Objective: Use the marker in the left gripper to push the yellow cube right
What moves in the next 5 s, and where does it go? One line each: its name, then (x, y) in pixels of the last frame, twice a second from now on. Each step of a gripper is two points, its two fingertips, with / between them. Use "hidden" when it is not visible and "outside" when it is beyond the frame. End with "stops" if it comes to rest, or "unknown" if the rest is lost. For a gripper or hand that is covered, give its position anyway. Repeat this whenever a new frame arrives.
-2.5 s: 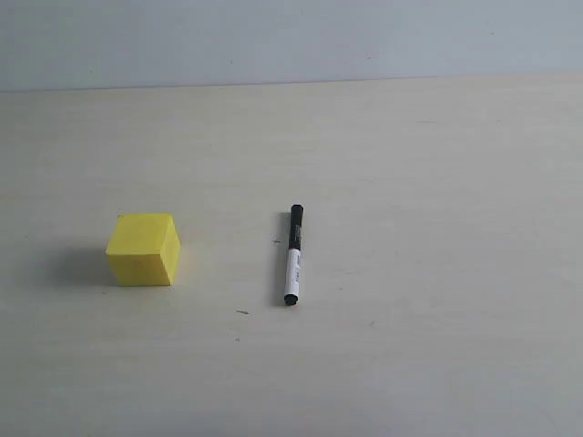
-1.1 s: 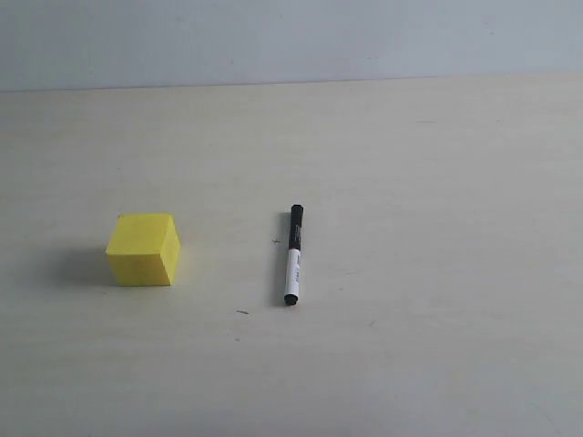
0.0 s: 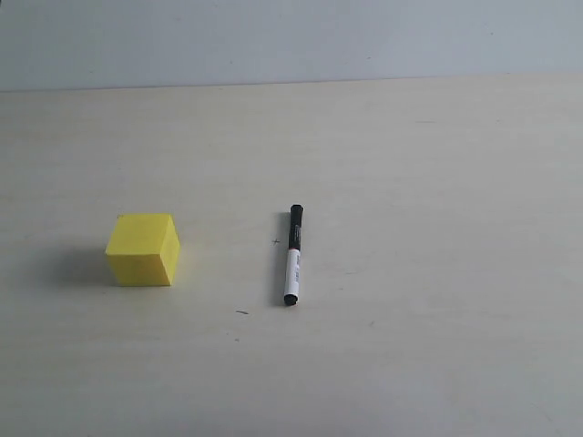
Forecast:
black and white marker: (293, 255) (293, 255) (293, 255) (293, 255) (293, 255) (293, 255) (293, 255) (290, 253) (183, 179) (51, 86) (2, 186)
robot's left gripper: outside outside (93, 44)/(93, 45) (246, 175)/(277, 196) (280, 210)/(317, 228) (285, 232)/(323, 244) (278, 246)/(316, 255) (276, 259)/(311, 268) (286, 229)/(301, 237) (39, 91)/(55, 102) outside

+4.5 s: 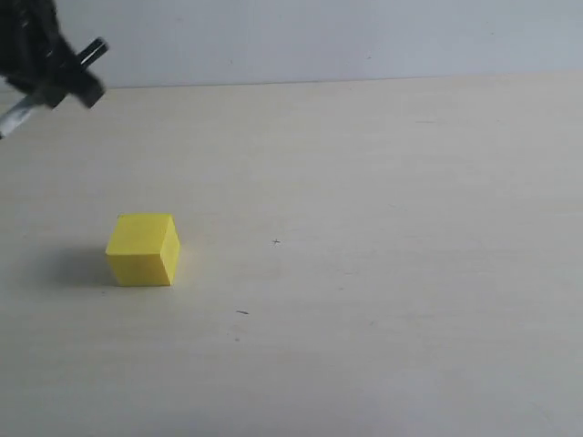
black and white marker: (51, 86) (2, 186) (21, 239) (32, 251) (31, 250) (44, 251) (86, 250) (78, 240) (136, 236) (111, 238) (128, 241)
yellow cube: (143, 249) (143, 249) (143, 249) (143, 249) (143, 249) (155, 249) (201, 249) (216, 250) (272, 252) (272, 252) (283, 252)
robot's left gripper: (39, 91)/(55, 102) outside (14, 234)/(7, 249) (42, 249)/(36, 264) (27, 248)/(21, 263) (46, 250)/(40, 265) (69, 245)/(64, 260) (74, 239)/(70, 254) (112, 239)/(108, 255) stops

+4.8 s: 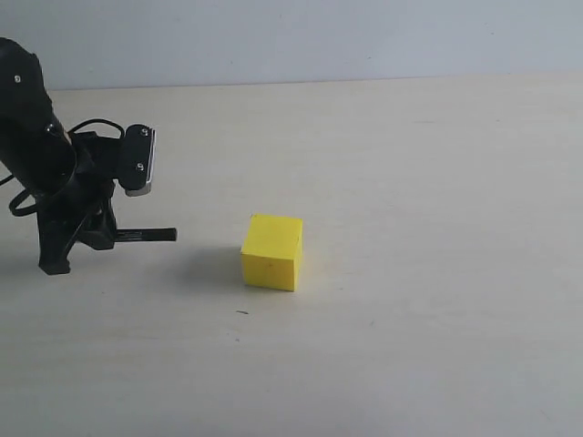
black and white marker: (112, 236) (151, 248) (191, 261) (218, 270) (246, 247) (234, 236) (266, 243) (286, 240) (314, 245) (341, 256) (364, 225)
yellow cube: (272, 252) (299, 251) (326, 249) (348, 248) (351, 250) (368, 260) (398, 253) (422, 239) (427, 238) (443, 237) (455, 234)
robot's left gripper: (109, 234)/(105, 249) (118, 246)/(113, 261) (255, 260)/(251, 276) (216, 274)/(212, 290) (222, 251)/(222, 266) (265, 216)/(268, 231) (225, 273)/(226, 288) (271, 243)/(272, 258) (296, 231)/(297, 246) (353, 256)/(353, 273) (352, 230)/(354, 246)

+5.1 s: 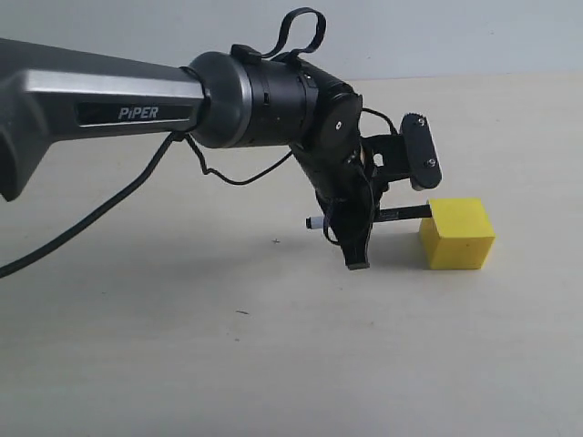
black and white marker: (369, 217) (322, 214) (259, 211) (287, 228) (286, 232) (285, 237) stops
robot's left gripper: (363, 218)/(365, 234) (323, 227)/(328, 242) (238, 222)/(254, 226) (279, 238)/(296, 237) (273, 231)/(289, 229) (277, 245)/(293, 244) (276, 246)/(295, 245) (270, 242)/(316, 241) (262, 201)/(322, 202) (265, 169)/(328, 170) (295, 115)/(296, 115)

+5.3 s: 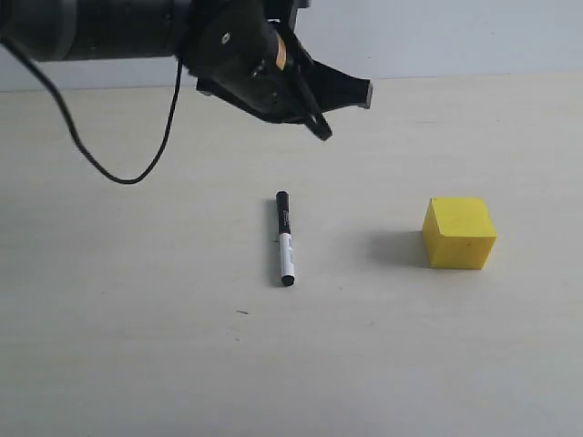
robot's left gripper: (308, 116)/(308, 116) (258, 117)/(258, 118) (97, 145)/(97, 146) outside outside outside outside outside outside stops

